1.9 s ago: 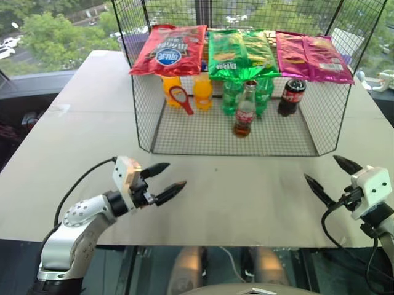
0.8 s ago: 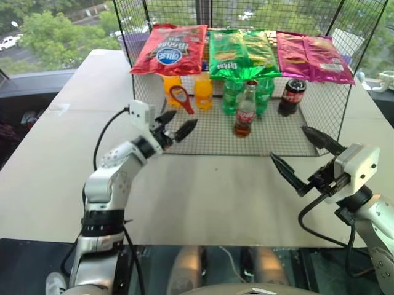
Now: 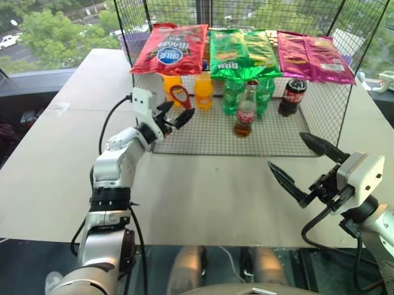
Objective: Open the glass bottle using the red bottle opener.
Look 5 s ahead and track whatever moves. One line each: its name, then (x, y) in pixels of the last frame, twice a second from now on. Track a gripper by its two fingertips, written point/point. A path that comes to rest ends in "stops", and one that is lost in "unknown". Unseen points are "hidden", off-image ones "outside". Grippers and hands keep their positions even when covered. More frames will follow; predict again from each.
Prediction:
red bottle opener: (182, 98) (184, 98) (186, 98) (185, 101) (203, 110) (216, 108) (217, 112) (217, 113) (216, 113) (247, 120) (284, 120)
left gripper: (174, 101)/(195, 109) (176, 98)/(189, 101) (181, 96)/(187, 98) (182, 99)/(186, 101) (200, 107)/(204, 108) (213, 105)/(216, 107) (213, 109)/(217, 110) (214, 111)/(217, 112) (213, 112)/(217, 113) (203, 109)/(219, 117) (228, 103)/(248, 122)
right gripper: (268, 162)/(299, 133) (268, 160)/(300, 132) (269, 160)/(300, 132) (268, 160)/(300, 132) (244, 142)/(267, 126) (221, 133)/(239, 129) (211, 128)/(230, 126) (208, 129)/(229, 126) (209, 129)/(220, 128) (239, 135)/(248, 133) (272, 133)/(281, 132)

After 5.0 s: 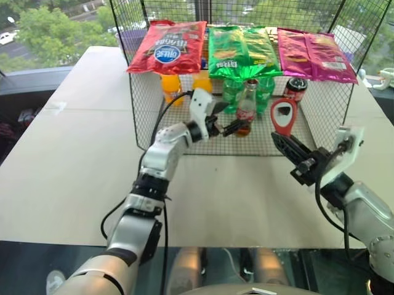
red bottle opener: (284, 120) (303, 130) (308, 132) (304, 134) (297, 134) (290, 135) (275, 136) (257, 141) (251, 138) (246, 135) (239, 135)
glass cola bottle: (246, 111) (247, 109) (249, 110) (242, 123) (233, 138) (224, 153) (223, 156) stops
red metal bottle cap: (251, 83) (254, 82) (254, 82) (245, 97) (236, 113) (227, 128) (227, 132) stops
left gripper: (228, 103)/(248, 122) (241, 100)/(258, 115) (243, 100)/(258, 111) (237, 110)/(250, 124) (228, 121)/(241, 140) (219, 131)/(231, 156) (220, 135)/(232, 155) (223, 136)/(235, 151) (224, 139)/(235, 154) (225, 141)/(235, 156) (226, 143)/(235, 159)
right gripper: (272, 133)/(281, 132) (289, 141)/(300, 141) (294, 143)/(305, 142) (291, 145)/(301, 144) (285, 146)/(295, 145) (280, 148)/(289, 147) (270, 148)/(279, 145) (256, 152)/(265, 145) (252, 147)/(259, 140) (248, 141)/(253, 136) (243, 140)/(246, 133)

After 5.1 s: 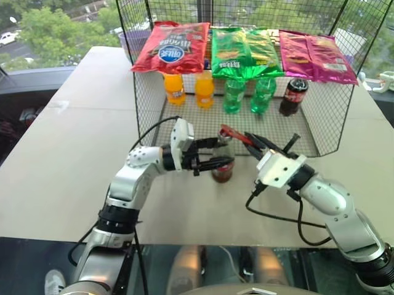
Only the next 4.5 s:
red bottle opener: (237, 135) (233, 134) (228, 132) (232, 132) (235, 123) (247, 102) (257, 138) (266, 174) (268, 181) (268, 181)
red metal bottle cap: (225, 132) (223, 132) (220, 130) (223, 130) (224, 143) (220, 200) (216, 209) (212, 218) stops
left gripper: (227, 143)/(235, 159) (225, 143)/(233, 159) (223, 140)/(231, 156) (225, 142)/(233, 157) (228, 142)/(235, 158) (229, 141)/(237, 159) (227, 141)/(236, 159) (226, 141)/(236, 160) (219, 140)/(231, 166) (172, 146)/(187, 165)
right gripper: (242, 141)/(245, 133) (240, 138)/(243, 130) (236, 136)/(238, 127) (241, 134)/(241, 126) (247, 123)/(245, 114) (257, 108)/(259, 100) (261, 143)/(273, 134) (265, 179)/(288, 168) (263, 182)/(288, 164) (286, 203)/(313, 178)

